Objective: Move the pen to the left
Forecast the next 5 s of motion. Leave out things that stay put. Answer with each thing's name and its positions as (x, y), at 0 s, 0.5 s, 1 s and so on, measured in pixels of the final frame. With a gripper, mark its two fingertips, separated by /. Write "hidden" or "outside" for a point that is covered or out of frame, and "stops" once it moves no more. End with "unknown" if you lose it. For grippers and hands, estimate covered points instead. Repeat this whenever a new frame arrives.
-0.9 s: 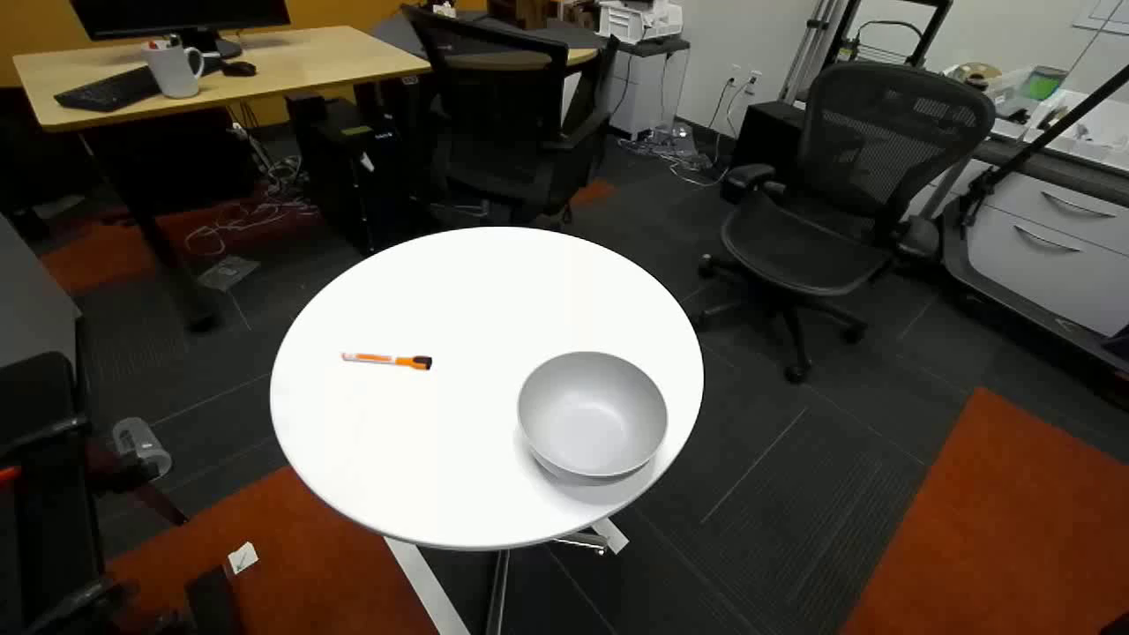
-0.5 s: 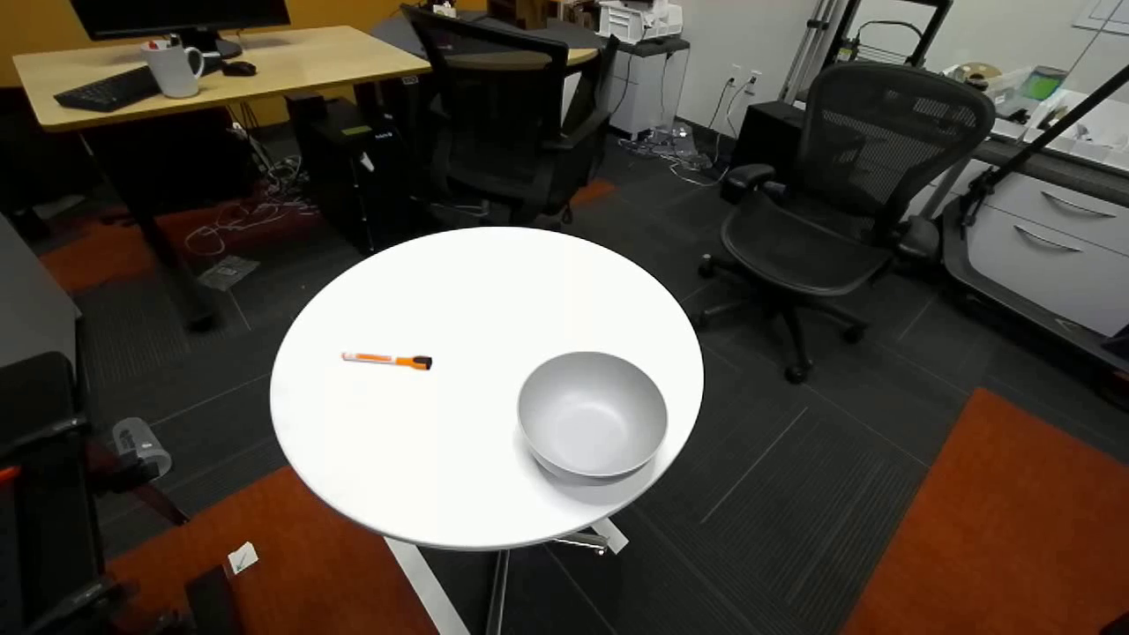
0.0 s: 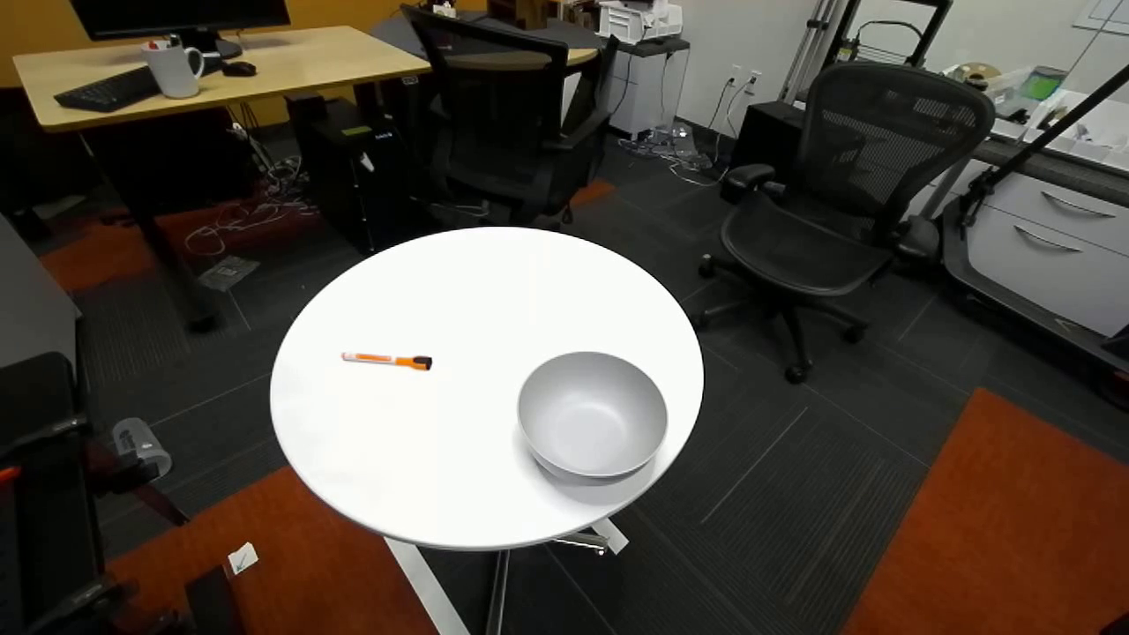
orange marker with black cap: (388, 360) (388, 360) (388, 360) (388, 360) (388, 360) (388, 360) (388, 360) (389, 357) (400, 347) (414, 312) (413, 263)
gripper: outside (309, 138)/(276, 107) (327, 247)/(306, 201) (340, 302)/(338, 253) (371, 340)/(381, 291) (399, 360)/(409, 312) (405, 371)/(415, 324) (408, 369)/(415, 340) (419, 355)/(421, 346) (442, 314)/(442, 306) (436, 256)/(433, 250)

